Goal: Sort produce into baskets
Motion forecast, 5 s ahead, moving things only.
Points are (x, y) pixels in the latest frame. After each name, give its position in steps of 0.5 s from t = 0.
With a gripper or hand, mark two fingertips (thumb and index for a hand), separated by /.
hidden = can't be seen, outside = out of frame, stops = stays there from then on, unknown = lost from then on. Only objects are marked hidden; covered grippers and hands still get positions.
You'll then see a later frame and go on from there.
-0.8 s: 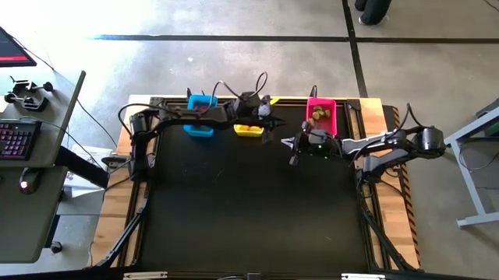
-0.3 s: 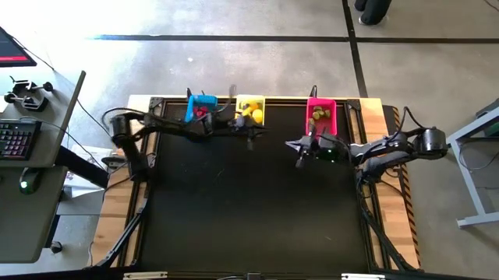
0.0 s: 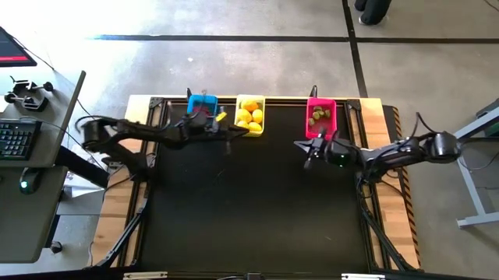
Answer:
left gripper: (249, 130)/(249, 131) (228, 130)/(228, 131) (212, 130)/(212, 131) (204, 134)/(204, 136) (193, 132)/(193, 133) stops
right gripper: (294, 142)/(294, 142) (301, 141)/(301, 140) (308, 140)/(308, 139) (313, 140)/(313, 138) (317, 139)/(317, 138) stops
human hand: outside outside outside outside outside outside outside outside outside (7, 195)/(26, 194) (24, 170)/(41, 170)

